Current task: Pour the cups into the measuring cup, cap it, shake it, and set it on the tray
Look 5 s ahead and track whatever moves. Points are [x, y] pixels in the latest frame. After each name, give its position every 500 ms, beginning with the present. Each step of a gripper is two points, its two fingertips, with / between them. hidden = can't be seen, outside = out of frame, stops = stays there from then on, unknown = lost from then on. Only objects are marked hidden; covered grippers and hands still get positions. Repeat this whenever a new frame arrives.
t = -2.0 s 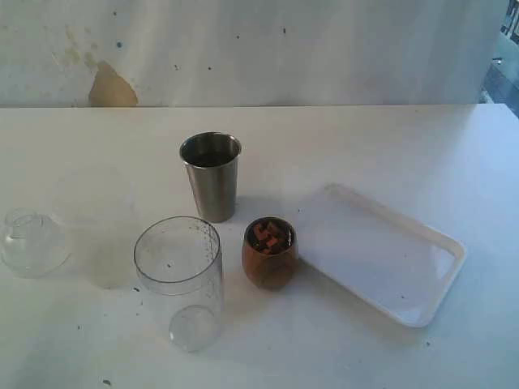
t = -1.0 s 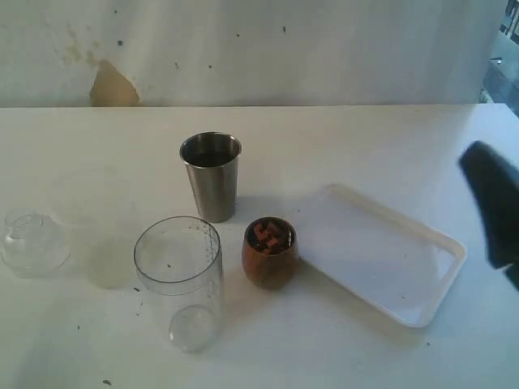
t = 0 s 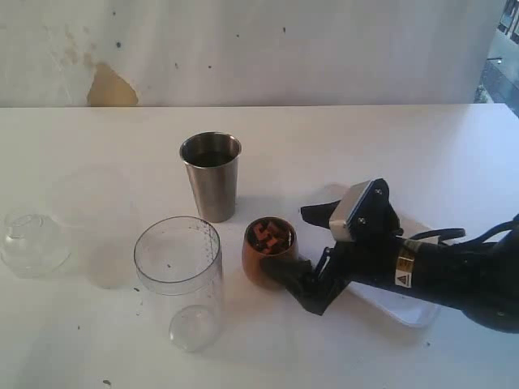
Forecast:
brown wooden cup: [270, 253] [270, 253] [271, 230] [238, 155] [204, 153] [187, 171] [178, 180] [178, 185] [180, 186] [177, 180] [174, 177]
brown cubes and gold coins: [269, 238] [269, 238] [271, 216] [235, 145] [193, 152] [175, 175] [173, 210] [180, 271] [191, 321] [186, 285] [191, 319]
robot's right gripper: [263, 262]/[300, 213] [249, 271]/[284, 224] [245, 255]/[274, 219] [213, 175]/[247, 125] [189, 191]/[203, 124] [181, 206]/[170, 135] [186, 204]/[156, 142] [190, 197]/[148, 147] [194, 190]/[143, 154] [190, 183]/[136, 152] [188, 177]/[133, 149]

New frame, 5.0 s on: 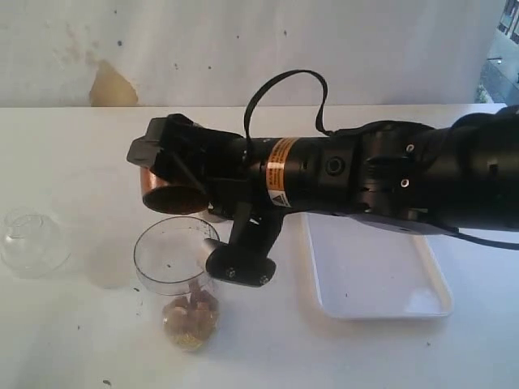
brown wooden cup: [174, 177] [169, 152] [324, 48] [444, 130] [467, 180] [461, 198] [431, 179] [442, 182] [442, 182] hidden [442, 182]
robot's right gripper: [188, 177]/[133, 149] [177, 171]/[150, 106] [263, 63]/[319, 28] [436, 148]/[490, 145] [422, 160]/[473, 156] [414, 168]/[477, 162] [408, 124]/[469, 115] [385, 82]/[392, 81] [252, 138]/[315, 108] [215, 182]/[273, 149] [205, 184]/[262, 155]

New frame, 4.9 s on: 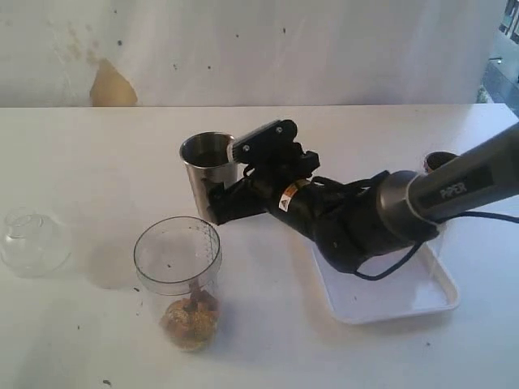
steel cup: [212, 176] [212, 174] [212, 172] [214, 170] [216, 168] [230, 128] [235, 123] [227, 156] [224, 165] [223, 170] [221, 164]
robot's right gripper: [207, 183]/[263, 154] [197, 179]/[252, 152] [185, 175]/[239, 148] [190, 173]/[231, 152] [191, 167]/[232, 145] [186, 88]/[235, 56] [214, 160]/[259, 116] [192, 183]/[227, 123] [198, 197]/[221, 130] [204, 199]/[215, 128] [206, 193]/[209, 122]

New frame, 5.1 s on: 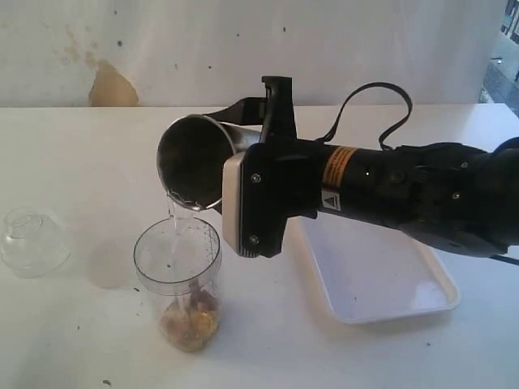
steel cup: [221, 162] [216, 146] [216, 137] [217, 129] [231, 111] [243, 131] [245, 144] [244, 148] [242, 150] stops
brown cubes and gold coins: [191, 321] [191, 319] [190, 316] [189, 312] [189, 308] stops
robot's right gripper: [205, 187]/[207, 116] [205, 168]/[200, 97] [208, 163]/[195, 94] [202, 161]/[199, 88] [198, 111]/[246, 81] [221, 124]/[262, 110] [225, 143]/[263, 130] [221, 146]/[264, 128] [224, 122]/[271, 103] [211, 103]/[260, 81] [272, 15]/[275, 14]

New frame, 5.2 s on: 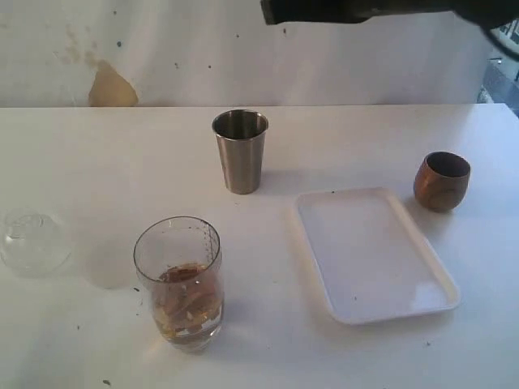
robot's left gripper: outside outside outside outside outside outside outside outside outside outside outside/[26, 203]
robot's right gripper: outside [333, 78]/[333, 78] [365, 128]/[366, 128] outside outside outside stops

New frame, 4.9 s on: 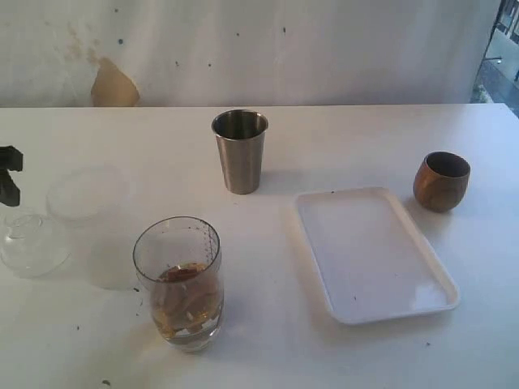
clear domed lid: [34, 244] [34, 244] [31, 251] [28, 256] [28, 256] [28, 256] [24, 257] [16, 261] hidden [189, 162] [195, 200]
frosted plastic cup: [96, 225] [95, 225] [91, 229] [88, 233] [88, 233] [88, 233] [86, 232] [81, 231] stops
robot's left gripper: outside/[19, 196] outside/[43, 208] [12, 211]/[37, 205] outside/[30, 192] outside/[31, 221] outside/[42, 234] outside/[27, 235] outside outside [110, 111]/[147, 117] [137, 187]/[176, 202]

